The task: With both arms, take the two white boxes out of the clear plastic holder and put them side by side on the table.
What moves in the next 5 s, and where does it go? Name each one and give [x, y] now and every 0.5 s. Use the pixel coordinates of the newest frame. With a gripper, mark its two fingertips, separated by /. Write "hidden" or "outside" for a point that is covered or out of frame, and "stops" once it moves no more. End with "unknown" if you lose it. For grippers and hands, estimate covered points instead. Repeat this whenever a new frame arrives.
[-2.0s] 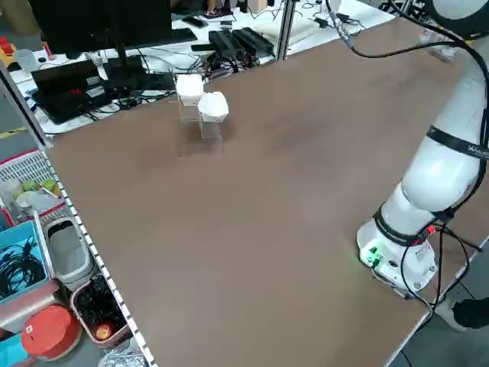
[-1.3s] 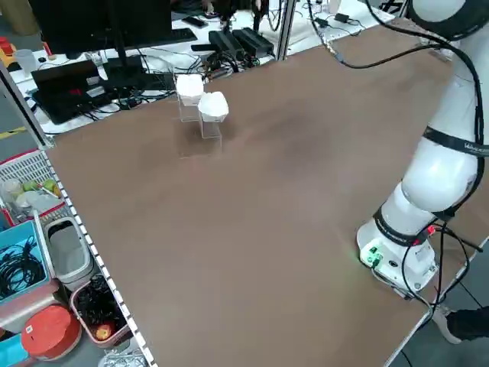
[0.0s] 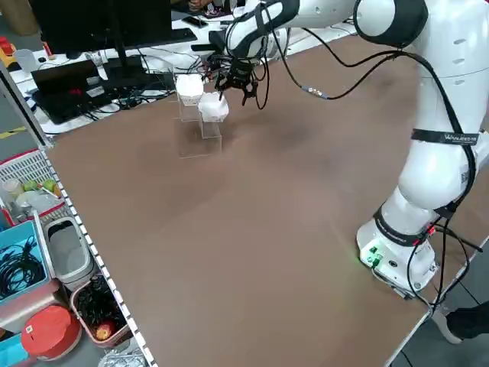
white box: [213, 106] [215, 105] [216, 103] [255, 98] [304, 92] [353, 87] [366, 89] [371, 94] [375, 98] stops
left gripper: [220, 98]/[244, 105] [223, 96]/[238, 104] [226, 95]/[232, 103] [266, 90]/[269, 97] [314, 83]/[317, 90] [362, 77]/[365, 83] [363, 71]/[368, 73] [351, 65]/[360, 63] [339, 59]/[351, 53] [284, 60]/[299, 56] [238, 71]/[257, 72]

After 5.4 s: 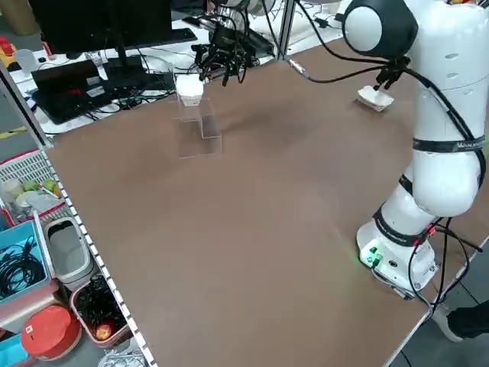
white box: [375, 98] [375, 98] [375, 98] [377, 84] [379, 66] [377, 59] [374, 59] [370, 59] stops
white box: [189, 89] [190, 89] [190, 89] [222, 79] [262, 66] [295, 66] [325, 75] [355, 84] [367, 88] stops
left gripper: [202, 80]/[224, 86] [200, 83]/[214, 89] [198, 86]/[204, 93] [230, 76]/[233, 83] [269, 63]/[273, 70] [301, 62]/[306, 68] [328, 70]/[334, 74] [355, 77]/[363, 80] [353, 63]/[363, 61] [329, 40]/[341, 32] [295, 34]/[308, 26]

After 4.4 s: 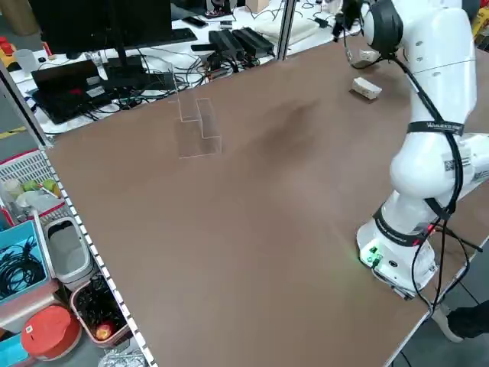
white box: [367, 88] [367, 88] [367, 88] [367, 88] [367, 88] [367, 88] [367, 88] [367, 88] [367, 88] [366, 87] [369, 78]
left gripper: [335, 41]/[348, 34] [302, 35]/[315, 27] [290, 29]/[306, 21] [285, 22]/[304, 15] [279, 16]/[303, 9] [278, 13]/[303, 7] [277, 10]/[303, 6] stops
right gripper: outside outside outside outside [376, 53]/[388, 63] [372, 59]/[384, 66] [368, 66]/[381, 70] [366, 73]/[375, 75] [363, 80]/[369, 82] [363, 83]/[366, 85] [369, 74]/[371, 76]

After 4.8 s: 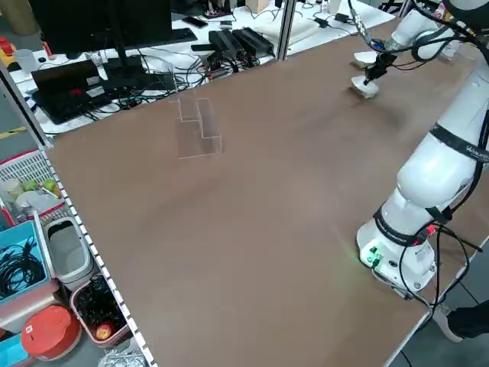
white box: [365, 86] [375, 66] [384, 45] [393, 30] [397, 35] [394, 43] [390, 51] [390, 52] stops
right gripper: [364, 82]/[367, 84] [376, 62]/[378, 65] [388, 41]/[390, 45] [399, 26]/[401, 31] [405, 33]/[407, 38] [402, 41]/[403, 46] [399, 49]/[400, 55] [398, 49]/[399, 55] [397, 49]/[398, 56] [394, 47]/[399, 54] [391, 44]/[400, 53]

